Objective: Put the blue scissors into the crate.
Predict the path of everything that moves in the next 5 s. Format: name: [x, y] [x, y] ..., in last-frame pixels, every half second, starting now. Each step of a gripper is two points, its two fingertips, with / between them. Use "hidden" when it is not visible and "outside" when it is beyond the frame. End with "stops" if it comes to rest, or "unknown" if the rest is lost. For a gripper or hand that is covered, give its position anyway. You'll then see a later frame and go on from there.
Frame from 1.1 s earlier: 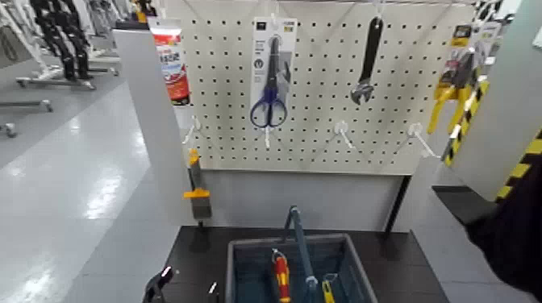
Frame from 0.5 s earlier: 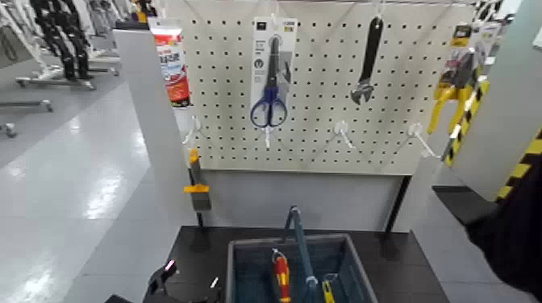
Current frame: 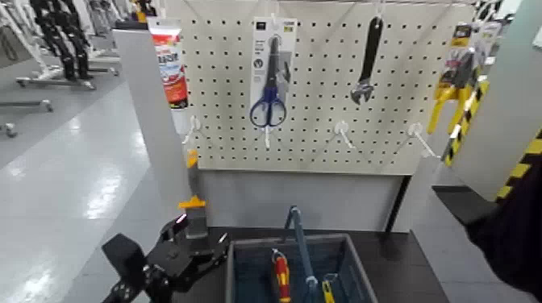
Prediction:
blue scissors on white card: [272, 72] [272, 72] [272, 72] [272, 72] [272, 72] [272, 72] [272, 72] [272, 67] [271, 60] [271, 46] [282, 91]
robot's left gripper: [187, 222]/[227, 240] [202, 184]/[238, 206] [211, 155]/[244, 179] [221, 125]/[253, 150] [234, 99]/[264, 126] [248, 80]/[274, 107] [264, 76]/[274, 86] [270, 80]/[271, 81] [269, 74]/[270, 75] [269, 46]/[270, 47] [281, 103]/[282, 104]

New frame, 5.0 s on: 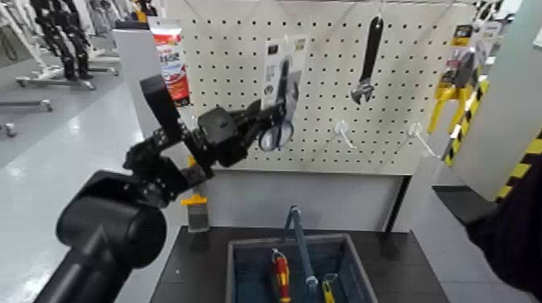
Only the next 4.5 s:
blue scissors on white card: [282, 91] [271, 156] [265, 203] [272, 227] [276, 248] [277, 291] [278, 301] stops
robot's left gripper: [281, 103]/[282, 104] [270, 163]/[271, 164] [265, 209]/[265, 210] [270, 234]/[271, 234] [275, 250]/[277, 251] [267, 249]/[282, 264] [258, 245]/[279, 270] [231, 236]/[262, 261] [182, 258]/[225, 275] [162, 277]/[210, 290]

